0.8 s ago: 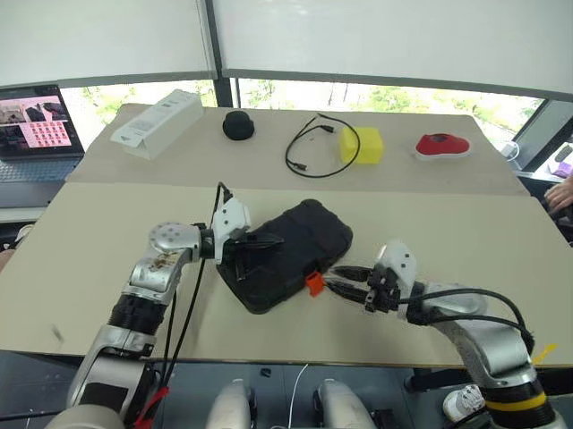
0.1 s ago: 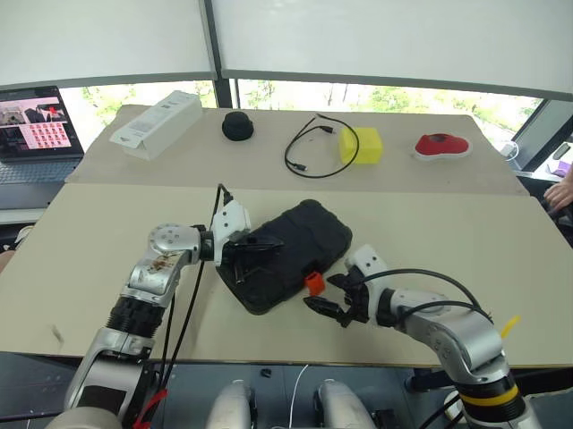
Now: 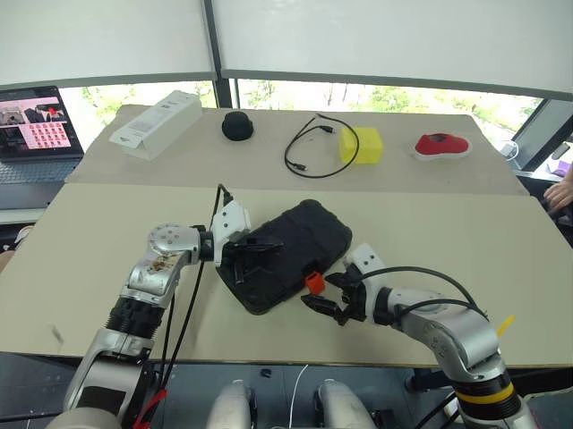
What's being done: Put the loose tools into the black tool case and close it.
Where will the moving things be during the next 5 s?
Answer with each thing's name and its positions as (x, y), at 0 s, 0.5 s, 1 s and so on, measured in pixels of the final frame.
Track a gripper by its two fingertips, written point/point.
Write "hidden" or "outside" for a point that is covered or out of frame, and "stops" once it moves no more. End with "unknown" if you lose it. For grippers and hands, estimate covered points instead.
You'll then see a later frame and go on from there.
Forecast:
right gripper: (301, 298)/(324, 278) (303, 295)/(322, 279) (306, 292)/(320, 280) (306, 289)/(317, 279) (308, 288)/(314, 282) (311, 287)/(312, 284) (311, 286)/(314, 284) (311, 282)/(313, 280) (308, 278)/(310, 275) (310, 282)/(312, 279) (312, 286)/(314, 283)

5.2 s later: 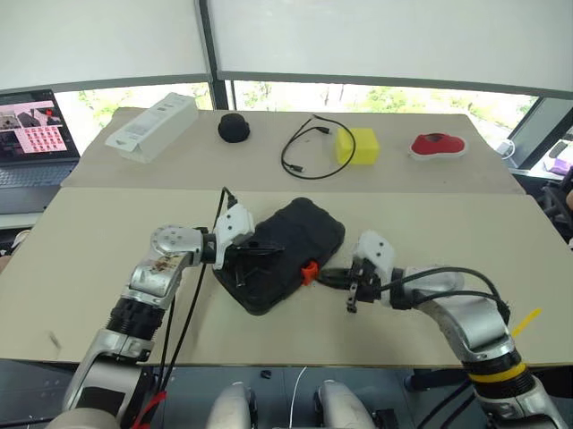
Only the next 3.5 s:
right gripper: (314, 278)/(316, 274) (305, 271)/(306, 268) (301, 271)/(303, 268) (312, 280)/(313, 277) (309, 288)/(311, 285) (309, 285)/(311, 283) (311, 279)/(313, 277) (312, 278)/(314, 275)

